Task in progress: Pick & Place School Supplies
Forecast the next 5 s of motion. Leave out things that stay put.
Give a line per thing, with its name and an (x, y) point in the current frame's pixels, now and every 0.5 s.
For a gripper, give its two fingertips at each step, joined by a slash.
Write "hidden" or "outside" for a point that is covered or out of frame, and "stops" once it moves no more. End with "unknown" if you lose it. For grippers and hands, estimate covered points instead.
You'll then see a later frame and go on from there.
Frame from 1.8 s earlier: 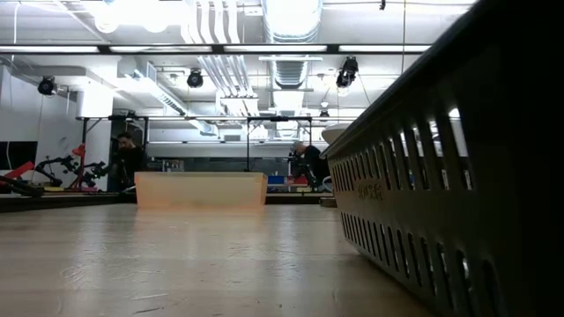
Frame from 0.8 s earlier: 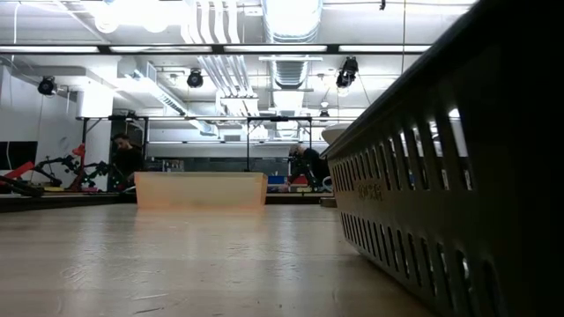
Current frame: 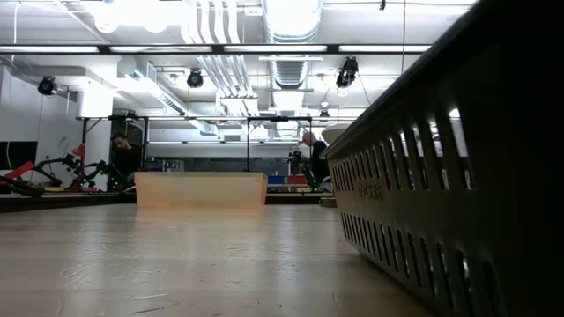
robot's right gripper: outside outside outside (422, 2)/(428, 8) outside outside outside outside stops

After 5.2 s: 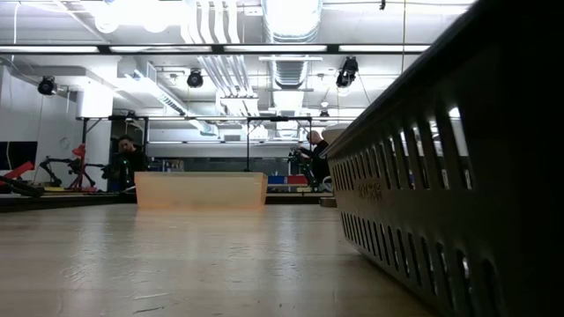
small stationery item in yellow-green blister pack: hidden hidden hidden hidden hidden hidden hidden (170, 16) (86, 33) (19, 26) hidden
robot's left gripper: outside outside outside outside outside outside outside outside (120, 27)/(125, 22) (47, 27)/(53, 23) outside

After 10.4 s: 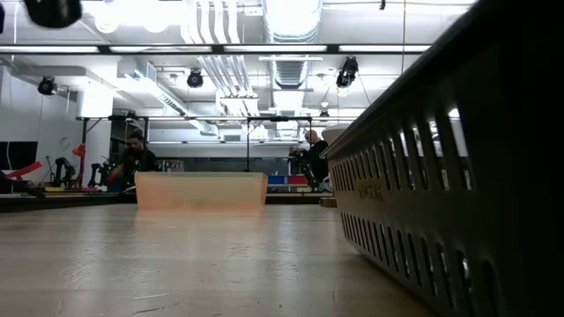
robot's left gripper: outside outside outside outside outside outside outside outside outside outside (217, 17)/(215, 9)
robot's right gripper: outside outside outside outside/(427, 1) outside (395, 25)/(430, 35) (391, 45)/(423, 50) (383, 53)/(414, 57) (367, 48)/(399, 55) (364, 47)/(397, 55) (349, 44)/(381, 54)

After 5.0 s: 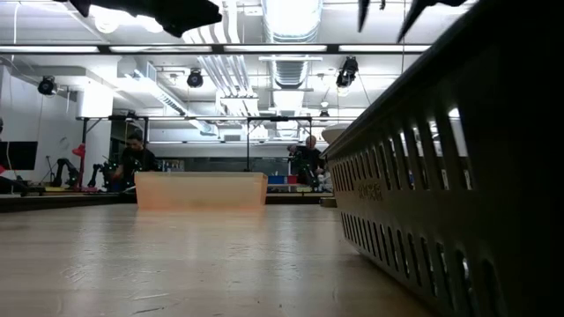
robot's right gripper: (349, 44)/(381, 54) (320, 30)/(350, 45) (337, 61)/(367, 69) (368, 123)/(399, 116) (373, 161)/(406, 147) (370, 147)/(400, 137) (363, 82)/(395, 83) (386, 77)/(413, 79) (366, 106)/(383, 105) (369, 118)/(387, 116) (408, 144)/(424, 138)

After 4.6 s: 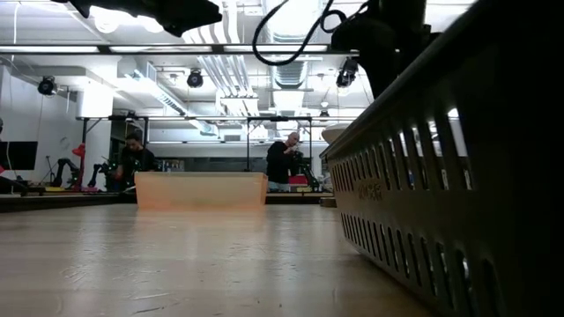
robot's right gripper: (372, 119)/(390, 117) (411, 150)/(426, 143) (420, 182)/(443, 174) (411, 185)/(437, 178) (425, 202)/(453, 194) (417, 204)/(444, 197) (424, 212)/(451, 204) (441, 214)/(468, 206) (452, 213)/(468, 208) (458, 211)/(460, 210) (445, 202)/(445, 202)

